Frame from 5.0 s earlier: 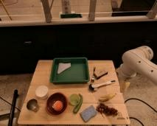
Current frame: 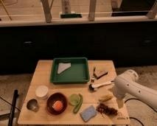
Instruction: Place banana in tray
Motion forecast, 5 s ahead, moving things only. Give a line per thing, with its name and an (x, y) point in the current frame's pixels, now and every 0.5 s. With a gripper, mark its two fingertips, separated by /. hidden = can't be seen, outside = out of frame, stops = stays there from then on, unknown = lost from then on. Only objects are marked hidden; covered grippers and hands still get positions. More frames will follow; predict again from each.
robot's right gripper: (120, 108)/(110, 92) (120, 108)/(109, 92) (119, 108)/(109, 92) (119, 108)/(108, 93) (119, 108)/(108, 93) (119, 108)/(107, 93) (118, 108)/(107, 93) stops

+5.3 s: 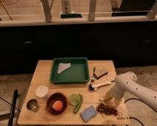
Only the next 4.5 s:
yellow banana: (107, 98) (104, 96) (101, 94) (98, 92) (95, 90) (92, 88) (89, 85) (86, 83) (83, 81) (80, 79)
robot's right gripper: (116, 106)/(108, 96) (113, 101)/(111, 99) (114, 98)/(113, 97) (116, 96)/(115, 95) (112, 92)/(111, 92) (107, 89)/(106, 88) (99, 85)/(98, 84) (93, 82)/(92, 81) (88, 80)/(87, 79) (84, 78)/(83, 78)

